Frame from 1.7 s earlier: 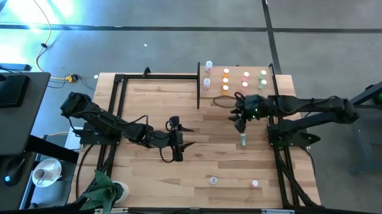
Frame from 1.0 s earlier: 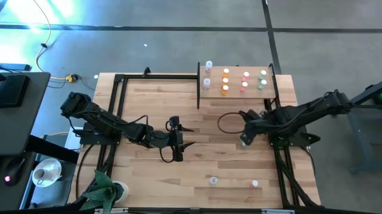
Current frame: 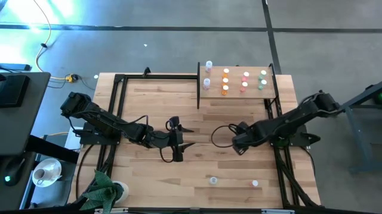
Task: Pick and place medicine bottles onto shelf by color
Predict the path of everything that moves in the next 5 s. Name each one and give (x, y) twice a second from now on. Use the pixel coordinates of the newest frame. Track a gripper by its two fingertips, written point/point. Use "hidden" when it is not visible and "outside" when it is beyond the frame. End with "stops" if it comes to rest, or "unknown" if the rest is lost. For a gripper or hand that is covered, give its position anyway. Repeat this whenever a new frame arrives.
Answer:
green medicine bottle with white cap: hidden hidden hidden hidden hidden (217, 141) (212, 151) (208, 156) (204, 155) stops
robot's left gripper: (194, 132)/(195, 143) (194, 132)/(195, 143) (194, 132)/(195, 143) (194, 132)/(195, 143) (193, 133)/(195, 143) (194, 136)/(194, 147) (202, 143)/(201, 154) (208, 148)/(207, 159) (209, 151)/(207, 162) (208, 153)/(207, 158) (208, 154)/(207, 158)
robot's right gripper: (242, 143)/(248, 138) (242, 144)/(248, 138) (241, 145)/(247, 139) (241, 147)/(245, 143) (239, 144)/(241, 142) (223, 143)/(224, 140) (213, 154)/(213, 151) (210, 158)/(210, 154) (204, 157)/(204, 153) (204, 157)/(204, 153) (205, 157)/(204, 150)

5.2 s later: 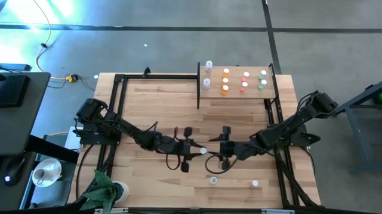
green medicine bottle with white cap: (203, 151) (203, 151) (202, 151) (203, 150) (204, 148) (206, 146) (215, 133) (239, 105) (258, 91) (264, 91) (266, 93)
robot's left gripper: (206, 149)/(206, 153) (204, 146)/(204, 149) (205, 150)/(205, 154) (207, 150)/(206, 154) (207, 147)/(207, 151) (207, 145)/(207, 152) (206, 141)/(206, 151) stops
robot's right gripper: (207, 152)/(208, 142) (209, 147)/(211, 137) (207, 154)/(207, 143) (204, 156)/(203, 146) (204, 154)/(204, 147) (204, 153)/(204, 148) (210, 138)/(211, 133) (236, 105)/(239, 101) (258, 89)/(262, 87) (263, 89)/(267, 87) (266, 91)/(270, 90)

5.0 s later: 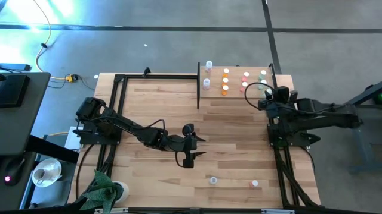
robot's right gripper: (266, 91)/(270, 90) (261, 89)/(265, 88) (261, 88)/(265, 88) (261, 88)/(266, 87) (260, 88)/(267, 86) (259, 88)/(267, 87) (261, 89)/(268, 88) (261, 90)/(268, 88) (255, 97)/(261, 94) (245, 119)/(249, 115) (234, 137)/(235, 131)

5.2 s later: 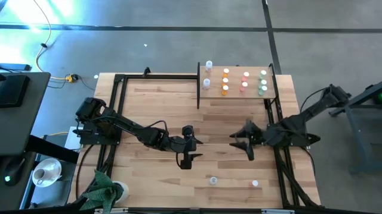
translucent white medicine bottle: (213, 181) (213, 181) (213, 181) (213, 181) (213, 181) (213, 181) (213, 181) (213, 181) (212, 179) (210, 170) (205, 156)
robot's left gripper: (203, 144)/(202, 154) (203, 144)/(202, 154) (203, 144)/(202, 154) (203, 144)/(202, 154) (203, 144)/(202, 154) (203, 144)/(202, 154) (203, 144)/(202, 154) (203, 144)/(202, 154) (203, 145)/(202, 155) (202, 153)/(200, 162) (202, 151)/(201, 161)
robot's right gripper: (230, 143)/(230, 136) (229, 164)/(228, 156) (225, 179)/(223, 171) (221, 184)/(219, 176) (220, 185)/(218, 177) (218, 185)/(216, 175) (217, 187)/(214, 177) (213, 188)/(211, 178) (212, 185)/(211, 179) (207, 175)/(207, 170) (202, 162)/(202, 157)

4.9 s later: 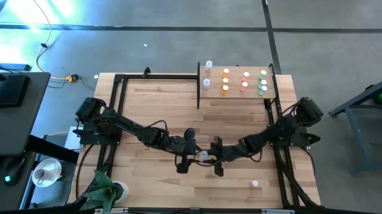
translucent white medicine bottle: (205, 156) (204, 155) (204, 154) (204, 154) (203, 151) (204, 142) (205, 118) (205, 95) (204, 91) (204, 89) (203, 87)
robot's left gripper: (202, 152)/(201, 162) (203, 150)/(202, 160) (203, 149)/(202, 158) (203, 150)/(202, 156) (203, 151)/(202, 156) (205, 147)/(204, 152) (208, 114)/(209, 119) (205, 90)/(207, 95) (205, 87)/(207, 91) (204, 84)/(206, 89) (203, 78)/(205, 83)
robot's right gripper: (202, 162)/(203, 157) (201, 160)/(201, 156) (200, 159)/(200, 154) (200, 159)/(200, 154) (201, 159)/(201, 151) (211, 148)/(212, 138) (219, 138)/(220, 128) stops

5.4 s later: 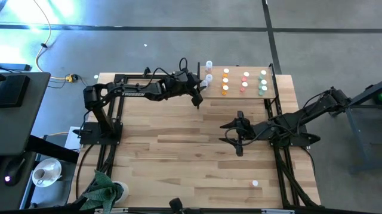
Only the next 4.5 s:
robot's left gripper: (203, 82)/(205, 86) (207, 86)/(209, 90) (209, 83)/(211, 87) (209, 86)/(211, 90) (208, 85)/(211, 89) (207, 84)/(211, 90) (207, 80)/(211, 87) (199, 85)/(202, 94) (199, 112)/(201, 120) (198, 128)/(199, 137)
robot's right gripper: (219, 138)/(220, 128) (219, 138)/(220, 128) (219, 138)/(220, 128) (219, 138)/(220, 128) (219, 138)/(220, 128) (219, 138)/(220, 128) (220, 139)/(221, 128) (223, 143)/(224, 133) (233, 155)/(233, 145) (248, 159)/(249, 150)

